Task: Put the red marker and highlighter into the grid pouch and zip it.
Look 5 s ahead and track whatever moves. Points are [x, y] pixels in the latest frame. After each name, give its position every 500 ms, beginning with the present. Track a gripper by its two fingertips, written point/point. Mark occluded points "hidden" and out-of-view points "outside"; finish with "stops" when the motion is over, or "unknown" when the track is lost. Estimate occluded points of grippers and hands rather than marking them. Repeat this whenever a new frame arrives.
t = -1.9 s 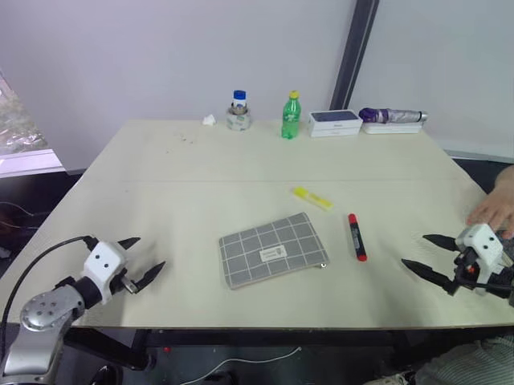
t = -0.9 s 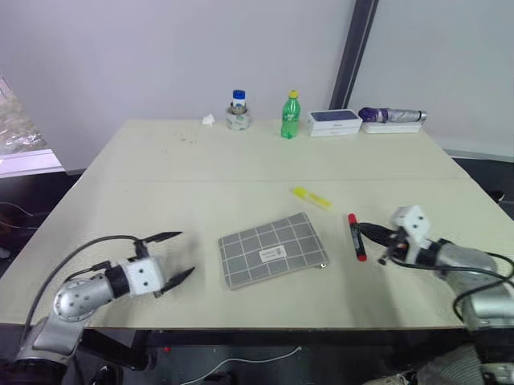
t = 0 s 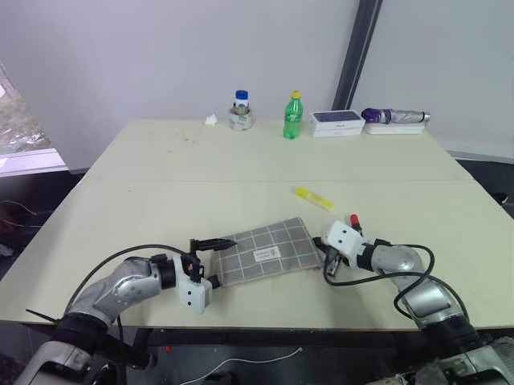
gray grid pouch: [267, 252] [261, 248] [252, 233] [253, 218] [251, 217] [247, 223] [251, 224] [242, 219] [230, 217] [234, 211] [237, 209]
yellow highlighter: [312, 198] [312, 198] [312, 198] [312, 198] [312, 198] [312, 198] [312, 198] [312, 198] [312, 198] [312, 198] [300, 188]
left gripper: [238, 243]/[231, 277] [241, 256]/[237, 266] [234, 245]/[232, 250] [227, 229]/[228, 234] [227, 229]/[228, 234] [230, 235]/[229, 241] [236, 232]/[234, 239] [227, 227]/[226, 234] [214, 226]/[214, 233] [218, 221]/[219, 228] [219, 221]/[220, 227]
right gripper: [313, 237]/[312, 241] [313, 236]/[310, 239] [325, 219]/[309, 237] [307, 207]/[285, 221] [287, 214]/[272, 220] [270, 229]/[266, 232] [232, 247]/[230, 250] [267, 236]/[263, 270] [320, 198]/[298, 221] [318, 195]/[308, 208] [312, 197]/[304, 202]

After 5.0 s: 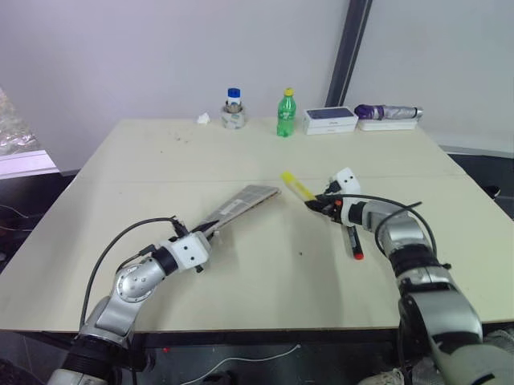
gray grid pouch: [237, 209] [238, 214] [240, 220] [243, 225] [247, 224] [248, 225] [249, 226] stops
yellow highlighter: [300, 188] [295, 203] [291, 218] [285, 237] [275, 237] [267, 235] hidden hidden hidden hidden hidden
red and black marker: [357, 237] hidden hidden [357, 237] [357, 237] [357, 237] [357, 237] [357, 237] [352, 231] [326, 214] [304, 240]
left gripper: [219, 221]/[220, 227] [222, 226]/[222, 232] [224, 231]/[224, 237] [229, 235]/[228, 241] stops
right gripper: [312, 197]/[304, 202] [310, 208]/[303, 216] [308, 220]/[302, 231] [302, 233]/[297, 247] [281, 232]/[277, 244] [278, 230]/[273, 242] [312, 235]/[303, 240] [347, 241]/[332, 239] [350, 234]/[335, 237] [335, 221]/[327, 226] [311, 244]/[306, 253]

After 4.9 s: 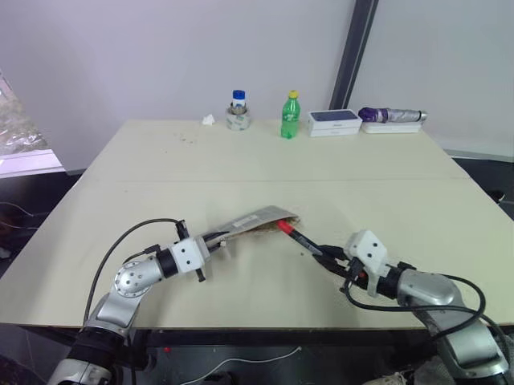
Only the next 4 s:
gray grid pouch: [252, 225] [253, 232] [255, 233] [258, 230] [263, 226] [269, 227] [271, 229] [257, 229] [253, 233]
left gripper: [230, 232]/[229, 237] [236, 239]/[235, 245] [239, 240]/[237, 246] [239, 237]/[237, 243] [242, 233]/[240, 239] [248, 232]/[246, 239] [253, 234]/[250, 241] [237, 237]/[235, 243] [202, 223]/[214, 258]
right gripper: [318, 245]/[312, 255] [282, 239]/[279, 245] [276, 237]/[272, 249] [291, 237]/[282, 262] [292, 255]/[281, 283] [263, 249]/[258, 265] [252, 246]/[250, 251] [306, 235]/[303, 240] [328, 231]/[315, 254]

